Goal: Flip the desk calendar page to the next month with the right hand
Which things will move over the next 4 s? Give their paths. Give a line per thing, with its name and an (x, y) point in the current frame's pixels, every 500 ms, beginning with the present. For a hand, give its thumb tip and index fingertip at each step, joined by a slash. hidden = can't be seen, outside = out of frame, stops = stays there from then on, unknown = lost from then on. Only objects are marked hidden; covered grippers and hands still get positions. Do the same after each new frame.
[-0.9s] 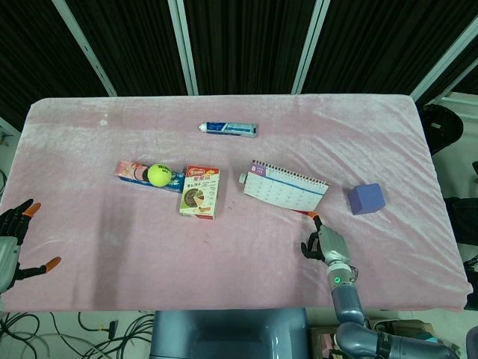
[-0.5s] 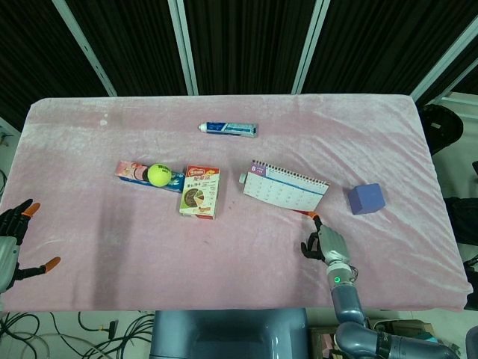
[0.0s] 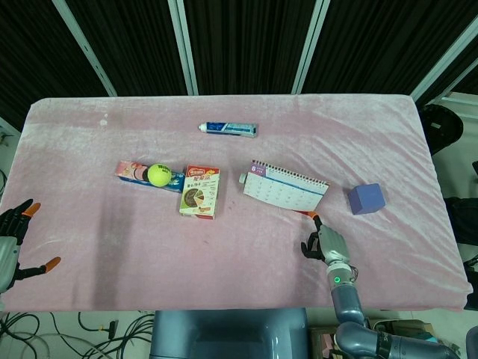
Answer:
white desk calendar: (285, 187) (285, 188) (282, 188) (285, 187) (293, 169) (291, 169) (287, 183) (285, 191) (285, 191)
right hand: (302, 244)/(308, 212) (302, 242)/(306, 212) (295, 232)/(296, 209) (289, 220)/(288, 197) (289, 208)/(294, 168) (300, 200)/(302, 150) (306, 201)/(309, 152) (326, 205)/(330, 155) (350, 212)/(356, 159)

